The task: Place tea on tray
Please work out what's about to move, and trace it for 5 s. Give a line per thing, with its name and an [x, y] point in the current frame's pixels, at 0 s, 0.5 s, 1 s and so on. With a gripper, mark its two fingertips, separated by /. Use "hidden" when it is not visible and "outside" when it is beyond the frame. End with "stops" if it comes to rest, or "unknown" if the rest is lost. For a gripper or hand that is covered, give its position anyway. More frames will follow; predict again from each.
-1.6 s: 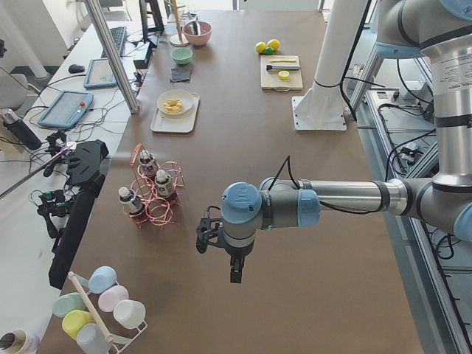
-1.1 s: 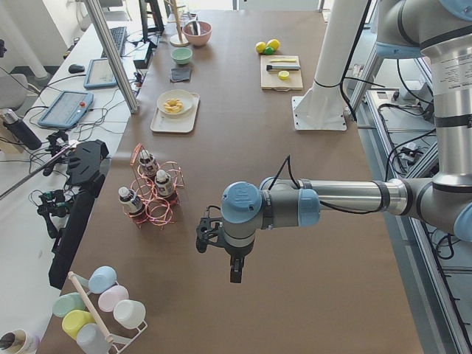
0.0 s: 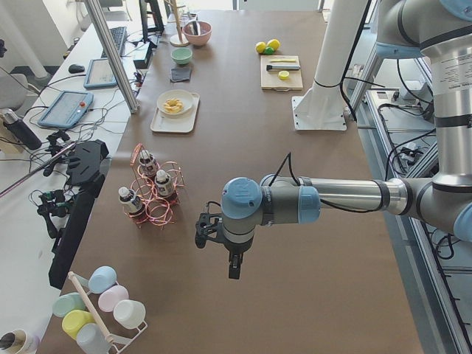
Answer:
robot's left gripper: [234, 273]/[238, 244] [231, 265]/[235, 237] [222, 267]/[229, 239] [208, 247]/[219, 220] [187, 211]/[198, 187] [179, 184]/[187, 164] [170, 179]/[178, 160] [157, 182]/[165, 165] [155, 181]/[162, 166] stops

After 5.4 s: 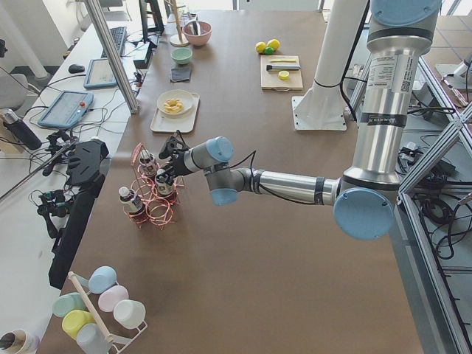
tea bottle with white cap: [167, 187] [167, 173] [168, 158] [170, 142] [186, 118] [203, 104] [218, 101] [232, 98] stops
robot's left gripper: [159, 178]/[162, 171] [159, 171]/[162, 164] [153, 156]/[156, 149] [156, 126]/[160, 119] [168, 102]/[171, 95] [199, 82]/[203, 78] [223, 80]/[227, 77] [229, 84]/[233, 81] [230, 86]/[234, 83] [229, 86]/[235, 82] [225, 81]/[236, 71]

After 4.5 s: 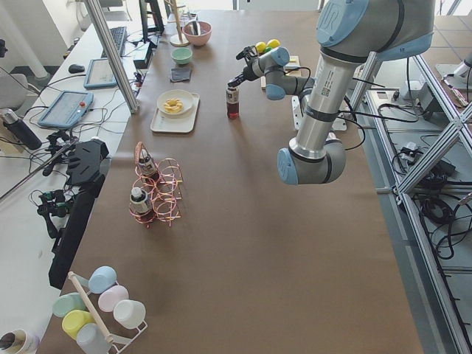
robot's left gripper: [229, 86]/[235, 82] [225, 81]/[236, 71] [200, 104]/[211, 90] [191, 178]/[202, 158] [198, 234]/[211, 211] [200, 241]/[212, 217] [200, 245]/[211, 221] stops
robot's right gripper: [248, 5]/outside [248, 5]/outside [242, 4]/outside [234, 4]/outside [222, 13]/[215, 9] [223, 40]/[213, 38] [232, 66]/[220, 62] [244, 81]/[231, 75] [243, 85]/[230, 79] [238, 86]/[227, 79] [237, 88]/[227, 81]

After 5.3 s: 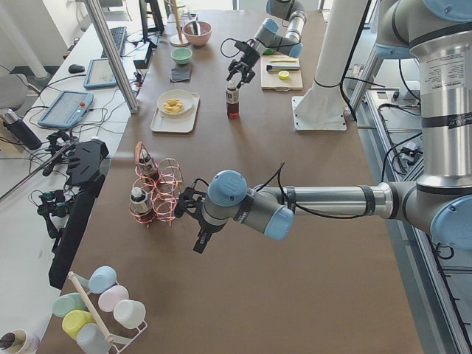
tea bottle with white cap: [233, 101] [231, 99] [226, 98] [205, 95] [188, 95] [181, 101] [174, 107] [170, 110] stops
robot's right gripper: [237, 89]/[227, 82] [234, 89]/[227, 84] [227, 83]/[223, 80] [207, 73]/[204, 70] [177, 81]/[176, 77] [163, 90]/[162, 86] [161, 95]/[160, 91] [163, 97]/[162, 93] [164, 98]/[163, 94] [163, 95]/[161, 86] [166, 80]/[163, 71]

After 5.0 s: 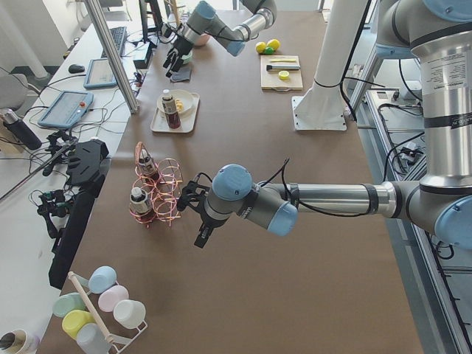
robot's left gripper: [200, 241]/[212, 217] [206, 241]/[215, 216] [219, 242]/[223, 215] [230, 261]/[235, 234] [243, 275]/[246, 246] [248, 281]/[250, 252] [240, 273]/[245, 246] stops
robot's right gripper: [166, 79]/[164, 70] [190, 49]/[189, 42] [213, 32]/[214, 25] [232, 21]/[232, 13] [239, 7]/outside stops

